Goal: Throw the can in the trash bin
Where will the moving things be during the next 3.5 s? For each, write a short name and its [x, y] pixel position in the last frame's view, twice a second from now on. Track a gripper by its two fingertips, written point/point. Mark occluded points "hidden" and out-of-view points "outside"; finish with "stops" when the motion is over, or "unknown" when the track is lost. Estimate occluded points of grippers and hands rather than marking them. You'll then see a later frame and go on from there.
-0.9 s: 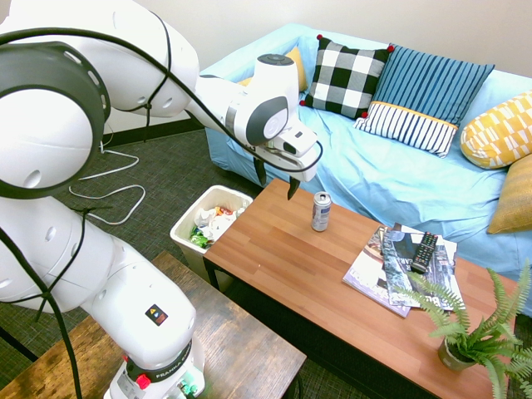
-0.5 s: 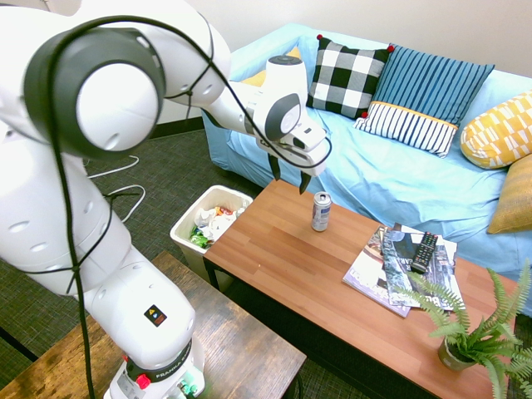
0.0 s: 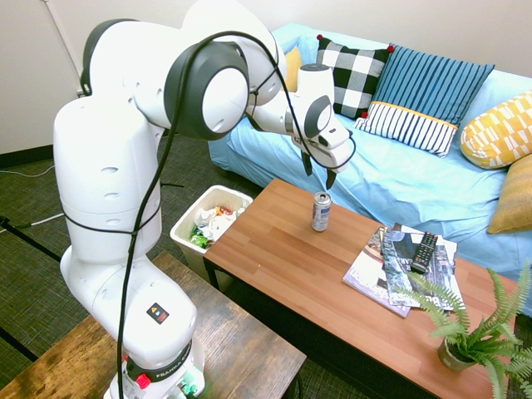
silver drink can: [321, 211] [321, 211] [321, 211] [310, 206] [291, 197] [265, 192] [213, 199] [216, 206]
gripper: [328, 186]/[310, 173] [328, 200]/[313, 186] [330, 212]/[315, 199] [328, 215]/[313, 201] [326, 212]/[314, 202] [256, 189]/[247, 186] [214, 197]/[205, 195] [216, 204]/[208, 202]

